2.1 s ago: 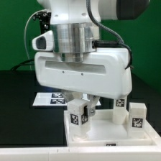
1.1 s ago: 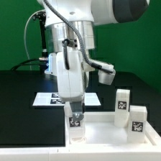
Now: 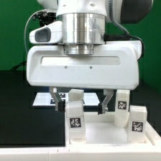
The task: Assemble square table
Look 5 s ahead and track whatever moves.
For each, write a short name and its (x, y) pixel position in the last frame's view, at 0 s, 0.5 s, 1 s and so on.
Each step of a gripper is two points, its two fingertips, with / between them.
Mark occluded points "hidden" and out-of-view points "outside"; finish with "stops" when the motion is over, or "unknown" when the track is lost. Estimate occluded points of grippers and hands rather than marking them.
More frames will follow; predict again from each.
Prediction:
white table leg: (76, 123) (78, 123) (80, 123) (81, 122) (82, 123) stops
white square tabletop: (105, 132) (105, 132) (107, 132) (108, 132) stops
gripper: (65, 111)/(99, 113) (68, 111)/(89, 113) (74, 111)/(85, 114) (77, 110)/(78, 113) (87, 110)/(83, 113) (86, 108)/(93, 116) (76, 109)/(98, 115) (76, 112)/(93, 115) (80, 112)/(86, 115) (87, 112)/(84, 116) (75, 110)/(88, 118)

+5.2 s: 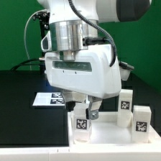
gripper: (72, 111)/(90, 117) (71, 114)/(103, 116) (79, 114)/(92, 116) (84, 113)/(89, 117) (88, 113)/(85, 119) (81, 113)/(100, 120) (71, 114)/(101, 118) (74, 115)/(95, 117) (80, 113)/(88, 117) (86, 115)/(83, 120) (80, 113)/(92, 122)

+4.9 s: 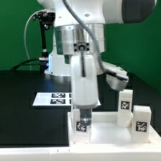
gripper: (84, 113)/(88, 122) (74, 114)/(96, 123) (69, 116)/(99, 121) (76, 117)/(87, 121) (81, 116)/(81, 121) (80, 115)/(80, 124) (80, 115)/(98, 124) (68, 116)/(101, 120) (75, 117)/(88, 120) (78, 115)/(83, 120) (82, 115)/(78, 120)

